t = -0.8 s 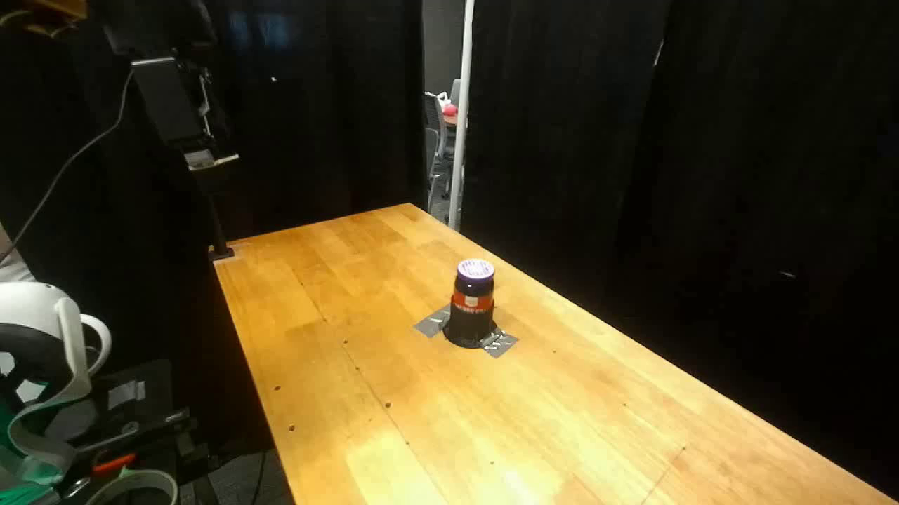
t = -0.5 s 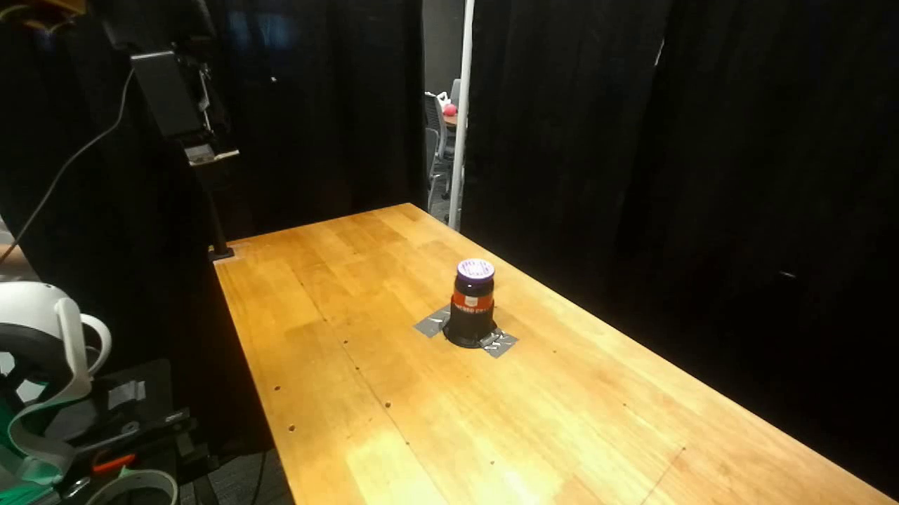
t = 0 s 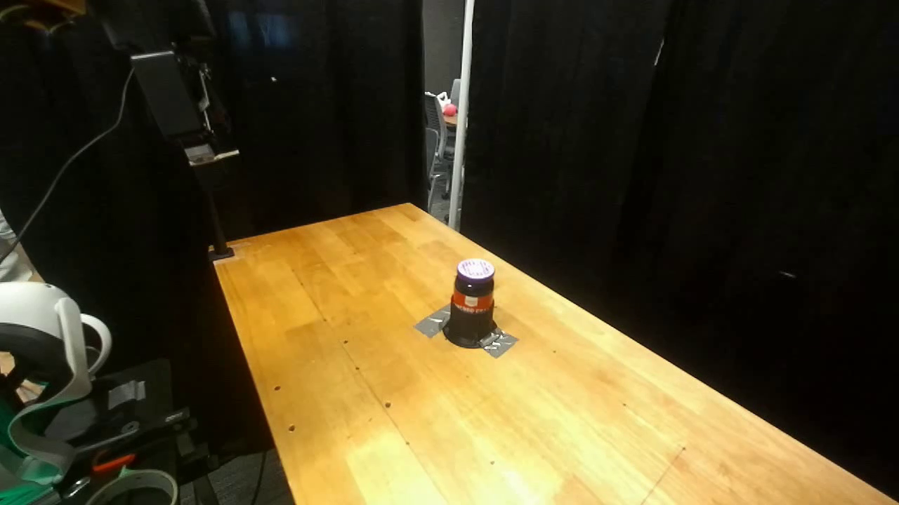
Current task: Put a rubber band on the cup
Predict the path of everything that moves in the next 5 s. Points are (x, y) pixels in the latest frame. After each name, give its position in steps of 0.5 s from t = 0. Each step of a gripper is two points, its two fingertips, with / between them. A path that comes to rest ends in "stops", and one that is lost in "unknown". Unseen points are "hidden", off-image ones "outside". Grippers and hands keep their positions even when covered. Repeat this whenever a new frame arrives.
thin rubber band: (214, 159) (245, 143) (324, 163) (405, 185) (479, 210) (487, 241) (490, 260) (489, 270) (485, 276) (475, 276) (467, 283)
gripper: (225, 185)/(236, 169) (253, 172)/(257, 157) (354, 146)/(338, 133) (438, 180)/(413, 167) (491, 228)/(465, 214) (501, 256)/(477, 240) (502, 273)/(477, 255) (501, 288)/(477, 270) (495, 294)/(473, 273) (480, 298)/(460, 274) (471, 303)/(453, 276)

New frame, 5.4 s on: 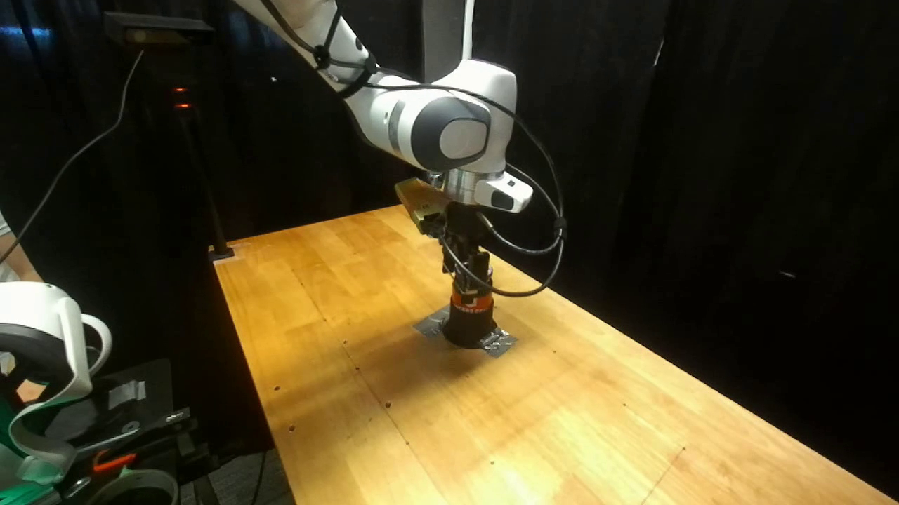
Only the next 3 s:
gripper: (465, 302)/(448, 273) (451, 305)/(441, 286) (449, 296)/(448, 295) (465, 295)/(464, 292) (451, 288)/(450, 285) (441, 278)/(440, 275) (436, 271)/(435, 267)

